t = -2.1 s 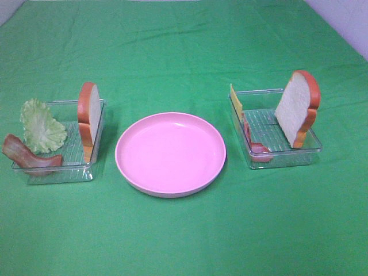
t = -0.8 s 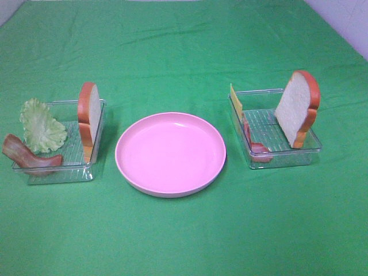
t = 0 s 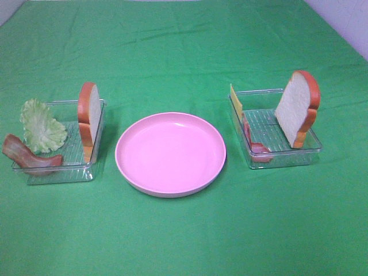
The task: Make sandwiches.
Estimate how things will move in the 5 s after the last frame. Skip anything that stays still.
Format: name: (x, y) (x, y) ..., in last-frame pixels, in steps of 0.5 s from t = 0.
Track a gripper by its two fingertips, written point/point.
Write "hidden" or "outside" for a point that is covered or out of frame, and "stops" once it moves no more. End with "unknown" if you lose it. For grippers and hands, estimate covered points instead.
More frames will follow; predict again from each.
white bread slice: (89, 121) (89, 121) (89, 121) (89, 121) (89, 121) (89, 121) (88, 120) (93, 105) (105, 75) (153, 122) (176, 144)
left gripper: outside outside outside (41, 93)/(97, 97) (56, 113)/(106, 115) (72, 116)/(101, 119) (77, 112)/(93, 115) (78, 96)/(94, 97) (82, 67)/(98, 63) (132, 112)/(146, 110) (151, 134)/(172, 130)

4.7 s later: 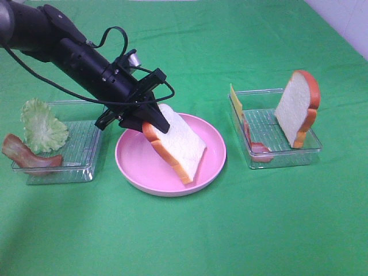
white bread slice: (174, 144) (178, 145) (177, 148) (174, 151) stops
green lettuce leaf: (43, 127) (43, 127) (43, 127) (43, 127) (43, 127) (43, 127) (43, 127) (43, 128) (45, 126) (48, 122) (85, 96)
left gripper: (153, 134)/(167, 132) (149, 135)/(176, 128) (127, 117)/(161, 111) (96, 90)/(135, 88) (65, 83)/(105, 83) (34, 95)/(73, 94) (4, 107)/(41, 105) (13, 117)/(41, 115) (24, 114)/(40, 114) (36, 106)/(42, 108) (78, 79)/(82, 81)

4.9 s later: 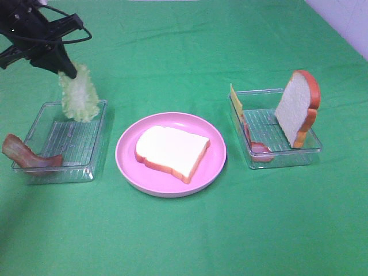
green lettuce leaf: (78, 93) (131, 115) (183, 137) (167, 146) (165, 148) stops
reddish-brown bacon strip: (30, 158) (30, 158) (30, 158) (30, 158) (30, 158) (30, 158) (30, 158) (30, 158) (30, 158) (31, 157) (57, 137)
left gripper: (71, 76)/(75, 78) (124, 99)/(128, 100) (177, 121)/(182, 122) (159, 123)/(165, 124) (131, 101)/(160, 99) (63, 80)/(107, 80) (12, 93)/(46, 93) (0, 129)/(24, 128) (0, 147)/(31, 146) (5, 149)/(33, 149) (36, 127)/(57, 128)

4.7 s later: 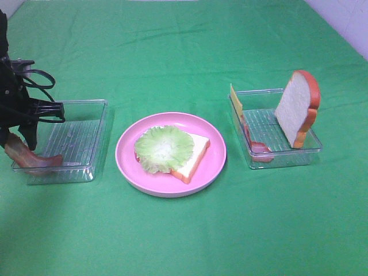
reddish-brown bacon strip: (31, 157) (69, 126) (108, 96) (140, 85) (161, 115) (173, 138) (169, 145) stops
left gripper: (7, 148)/(33, 150) (51, 116)/(69, 117) (96, 84)/(106, 83) (131, 73)/(136, 72) (148, 105)/(153, 104) (158, 127)/(164, 126) (133, 123)/(162, 117) (43, 71)/(92, 71) (0, 36)/(36, 36) outside outside

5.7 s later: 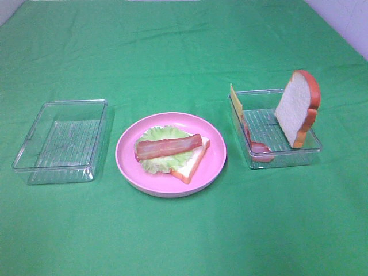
pink bacon strip: (254, 143) (254, 143) (254, 143) (255, 143) (255, 143) (255, 130) (254, 91) (206, 76) (172, 101) (155, 138) (166, 147)
right gripper: outside (313, 84)/(347, 86) (262, 98)/(301, 97) (242, 112)/(271, 109) (245, 124)/(261, 122) (249, 118)/(256, 117) (256, 80)/(260, 80) (207, 59)/(212, 61) (178, 85)/(182, 86) (167, 126)/(171, 126) (174, 128)/(197, 123)

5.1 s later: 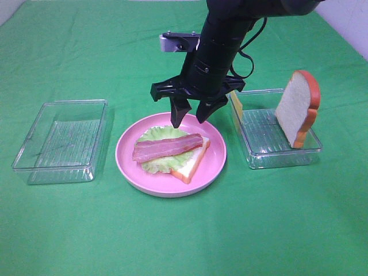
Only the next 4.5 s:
yellow cheese slice: (236, 108) (236, 108) (236, 108) (236, 107) (236, 105) (236, 104) (208, 84) (179, 62) (168, 91) (159, 124)
right gripper: (175, 128)/(201, 122) (199, 96)/(235, 88) (216, 98)/(249, 94) (223, 104)/(248, 101) (228, 106)/(243, 104) (234, 108)/(239, 106) (208, 83)/(212, 83) (180, 55)/(183, 57) (171, 85)/(175, 87) (165, 118)/(168, 121)

